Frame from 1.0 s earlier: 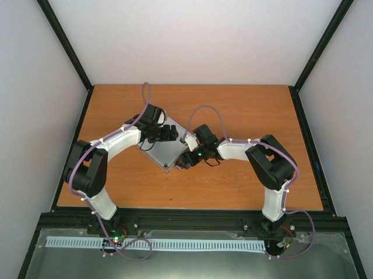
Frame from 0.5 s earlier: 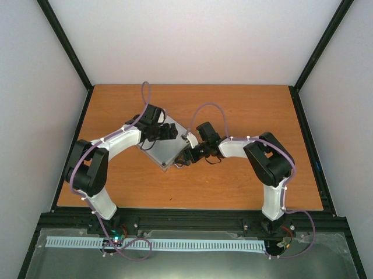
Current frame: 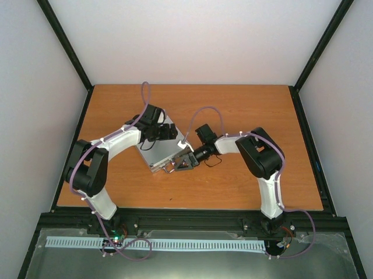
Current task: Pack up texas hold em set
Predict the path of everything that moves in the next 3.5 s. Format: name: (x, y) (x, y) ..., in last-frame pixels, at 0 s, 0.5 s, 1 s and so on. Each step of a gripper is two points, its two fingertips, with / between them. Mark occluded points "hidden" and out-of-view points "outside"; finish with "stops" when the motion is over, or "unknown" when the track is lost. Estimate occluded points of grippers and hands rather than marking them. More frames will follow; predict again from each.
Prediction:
robot's left gripper: (162, 138)/(178, 137) (162, 138)/(178, 136) (162, 137)/(178, 135) (162, 137)/(178, 135) (162, 138)/(178, 136) (161, 137)/(177, 136) (161, 136)/(177, 135) (155, 135)/(175, 134)
robot's right gripper: (175, 170)/(177, 168) (175, 168)/(178, 167) (184, 165)/(184, 164) (180, 167)/(180, 167) (174, 164)/(175, 164) (170, 165)/(170, 165) (173, 163)/(173, 163) (181, 148)/(200, 141)

